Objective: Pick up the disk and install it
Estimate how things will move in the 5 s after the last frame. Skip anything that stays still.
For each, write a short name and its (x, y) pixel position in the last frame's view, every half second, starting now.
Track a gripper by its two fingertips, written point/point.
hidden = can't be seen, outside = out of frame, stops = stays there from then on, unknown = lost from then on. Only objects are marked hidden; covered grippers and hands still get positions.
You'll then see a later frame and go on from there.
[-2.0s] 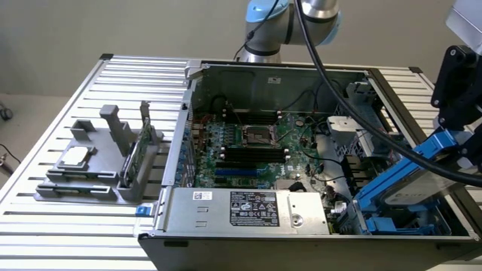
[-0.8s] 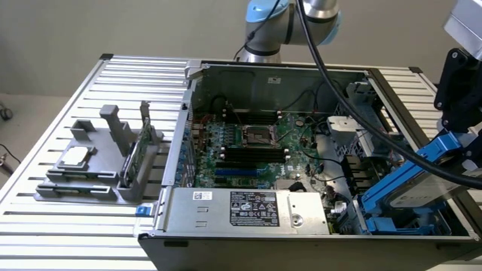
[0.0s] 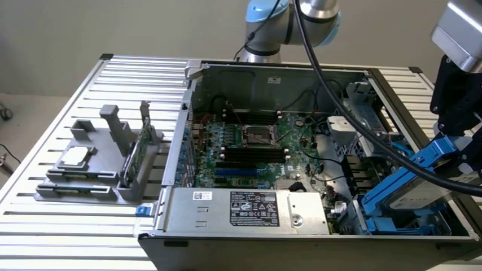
hard disk in blue caddy: (413, 184) (410, 185) (409, 186) (408, 187) (406, 187) (405, 187) (405, 187) (404, 187) (404, 187) (400, 192) (394, 199)
gripper: (439, 152)/(452, 170) (436, 153)/(449, 171) (436, 154)/(449, 173) (433, 156)/(445, 174) (429, 156)/(441, 174) (427, 157)/(440, 174) (427, 156)/(439, 174) (426, 155)/(438, 173) stops

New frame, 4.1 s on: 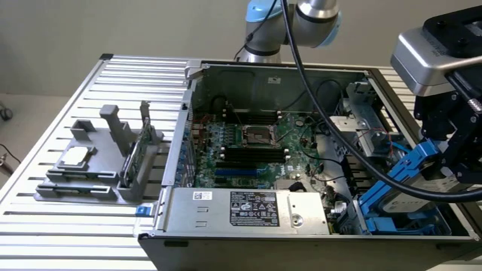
hard disk in blue caddy: (404, 187) (399, 194) (393, 201) (387, 208) (381, 215) stops
gripper: (427, 155)/(439, 172) (425, 155)/(437, 172) (423, 153)/(436, 172) (417, 146)/(439, 178) (416, 146)/(438, 178) (420, 146)/(442, 178) (424, 146)/(446, 178) (425, 146)/(448, 178) (422, 149)/(444, 181) (424, 161)/(435, 178) (426, 170)/(428, 173)

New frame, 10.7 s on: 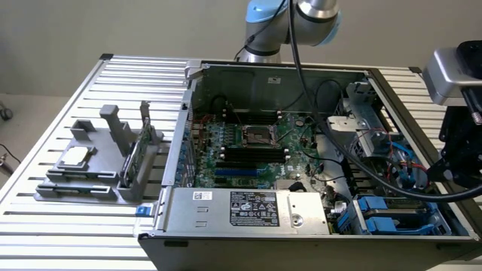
gripper: (443, 175)/(443, 176) (441, 176)/(441, 177) (438, 177)/(438, 177) (434, 177)/(434, 178) (431, 178)/(431, 178) (428, 178)/(428, 178) (426, 178)/(426, 179) (425, 179)/(425, 179) (425, 180)/(425, 180) stops

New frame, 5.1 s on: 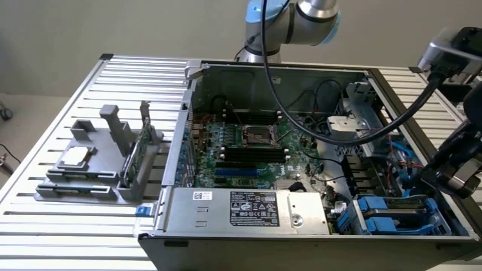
gripper: (425, 183)/(424, 184) (425, 185)/(425, 185) (425, 187)/(425, 187) (426, 188)/(425, 188) (426, 189)/(426, 189) (427, 189)/(426, 189) (427, 190)/(426, 190) (427, 191)/(426, 191) stops

